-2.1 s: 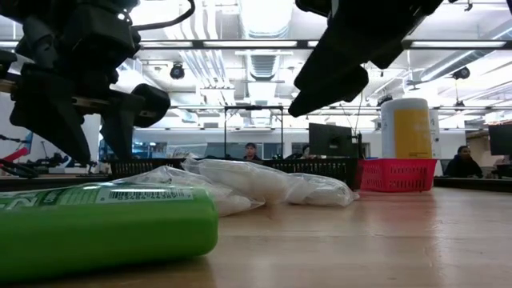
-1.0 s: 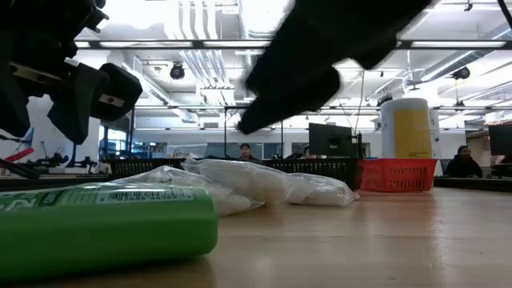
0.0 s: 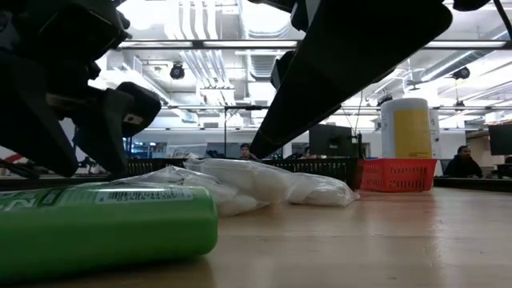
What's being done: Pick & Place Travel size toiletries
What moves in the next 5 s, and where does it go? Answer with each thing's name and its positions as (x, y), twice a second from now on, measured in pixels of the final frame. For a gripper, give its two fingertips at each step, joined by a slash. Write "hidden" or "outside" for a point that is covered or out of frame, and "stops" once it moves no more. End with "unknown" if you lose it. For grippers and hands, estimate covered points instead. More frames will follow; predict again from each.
small green bottle: (100, 197) (104, 197) (108, 197) (116, 196) (123, 196) (125, 196) (119, 187) (91, 184) (64, 194) (64, 194) (58, 194)
clear bag of white items: (181, 193) (183, 192) (186, 192) (191, 192) (195, 193) (197, 193) (194, 194) stops
robot's left gripper: (121, 171)/(77, 172) (122, 195)/(33, 198) (109, 217)/outside (120, 205)/(23, 211) (137, 200)/(70, 207) (137, 204)/(90, 210) (118, 167)/(75, 164) (133, 95)/(120, 92) (116, 143)/(104, 144) (80, 186)/(29, 189) (79, 170)/(30, 161)
robot's right gripper: (268, 135)/(256, 153) (265, 139)/(257, 157) (260, 142)/(256, 157) (257, 144)/(254, 155) (257, 144)/(254, 154) (257, 144)/(254, 154) (252, 141)/(251, 149) (268, 57)/(270, 71) (299, 42)/(304, 54) (300, 54)/(306, 65) (300, 55)/(306, 66)

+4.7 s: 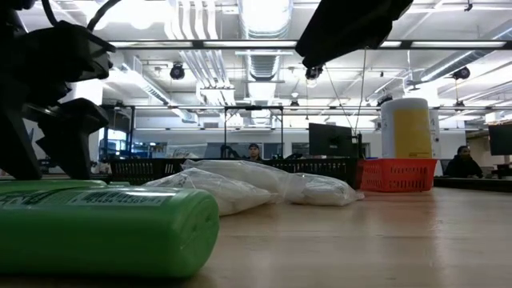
small green bottle: (64, 194) (54, 194) (50, 194) (48, 194) (44, 194) (41, 194) (66, 169) (99, 138) (131, 98) (164, 45) (179, 23)
robot's left gripper: (78, 193)/(24, 197) (74, 168)/(29, 152) (69, 190)/(41, 169) (72, 207)/(50, 194) (69, 213)/(33, 214) (55, 217)/outside (45, 220)/(11, 232) (79, 175)/(55, 175) (133, 122)/(118, 117) (158, 77)/(147, 69) (175, 61)/(167, 52)
robot's right gripper: (300, 54)/(306, 66) (300, 56)/(306, 67) (299, 59)/(307, 71) (299, 59)/(307, 72) (298, 59)/(308, 72) (300, 62)/(308, 74) (300, 63)/(308, 73) (297, 61)/(306, 74) (264, 58)/(282, 77) (220, 23)/(243, 46) (207, 10)/(229, 32)

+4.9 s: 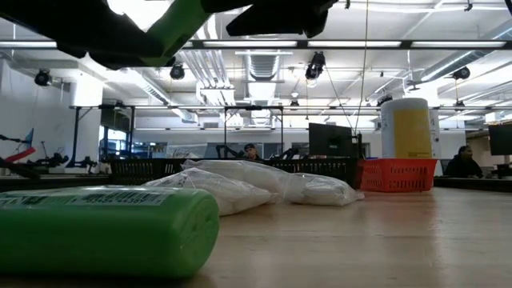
small green bottle: (178, 24) (183, 19) (188, 20) (192, 25) (195, 31) (201, 38) (218, 57) (270, 104) (297, 142) hidden hidden
robot's left gripper: (173, 60)/(164, 51) (181, 53)/(173, 42) (183, 58)/(175, 48) (185, 59)/(177, 50) (186, 60)/(177, 50) (177, 80)/(168, 73) (161, 111)/(151, 109) (142, 140)/(134, 141) (144, 137)/(136, 137) (143, 139)/(135, 139) (138, 143)/(125, 144)
robot's right gripper: (209, 12)/(230, 33) outside/(220, 22) outside/(213, 27) (188, 1)/(212, 28) (194, 8)/(209, 25) (203, 26)/(218, 39) (224, 49)/(239, 56) (287, 90)/(301, 91) (297, 140)/(308, 141) (300, 148)/(314, 152) (298, 147)/(316, 152)

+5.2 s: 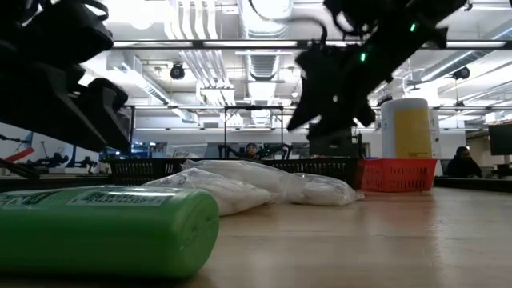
green bottle with barcode: (93, 231) (93, 231) (93, 231) (93, 231) (93, 231) (93, 231) (93, 231) (93, 231) (108, 226) (112, 229) (134, 228)
robot's left gripper: (127, 145)/(104, 145) (100, 147)/(59, 138) (94, 113)/(32, 79) (89, 118)/outside (86, 170)/outside (110, 159)/outside (125, 142)/(28, 99) (127, 177)/(30, 166) (132, 202)/(5, 207) (135, 170)/(54, 121) (134, 226)/(40, 232)
robot's right gripper: (289, 132)/(308, 140) (236, 85)/(252, 105) (223, 105)/(241, 118) (218, 98)/(243, 117) (218, 92)/(244, 113) (219, 92)/(243, 113) (217, 88)/(247, 114) stops

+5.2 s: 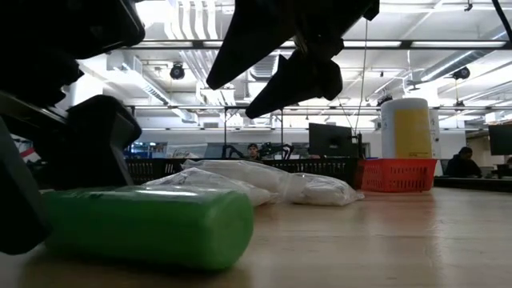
green bottle with barcode: (142, 227) (148, 231) (147, 231) (144, 213) (146, 160) (151, 90) (147, 58) (144, 52) (145, 49) (148, 48) (153, 50)
robot's left gripper: (138, 232)/(49, 246) (137, 231)/(63, 254) (137, 225)/(52, 247) (130, 220)/(74, 233) (135, 165)/(98, 167) (145, 79)/(124, 74) (142, 64)/(121, 57) (140, 66)/(118, 58) (142, 64)/(119, 53) (145, 63)/(124, 52) (147, 62)/(123, 50)
robot's right gripper: (214, 86)/(249, 115) (215, 86)/(248, 114) (217, 89)/(246, 112) (220, 87)/(247, 110) (238, 59)/(260, 89) (222, 30)/(247, 67) (204, 28)/(223, 52) (184, 14)/(203, 36) (172, 34)/(194, 47) (175, 36)/(192, 47) (176, 36)/(192, 48)

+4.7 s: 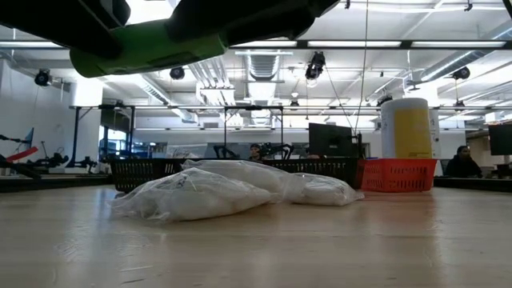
green bottle with barcode: (149, 47) (155, 52) (174, 62) (214, 99) (232, 84) (272, 105) (297, 115) (310, 140) hidden hidden hidden
robot's left gripper: (146, 63)/(124, 52) (152, 63)/(121, 48) (127, 76)/(78, 70) (115, 34)/(81, 15) (114, 17)/outside (114, 17)/outside (115, 16)/outside outside outside (91, 3)/outside (85, 43)/(26, 8)
robot's right gripper: (176, 37)/(192, 47) (176, 36)/(193, 49) (180, 40)/(199, 55) (221, 88)/(237, 93) (234, 73)/(250, 78) (279, 104)/(294, 104) (299, 105)/(311, 105) (309, 139)/(320, 139) (309, 145)/(324, 146) (297, 128)/(316, 133) (296, 111)/(312, 120)

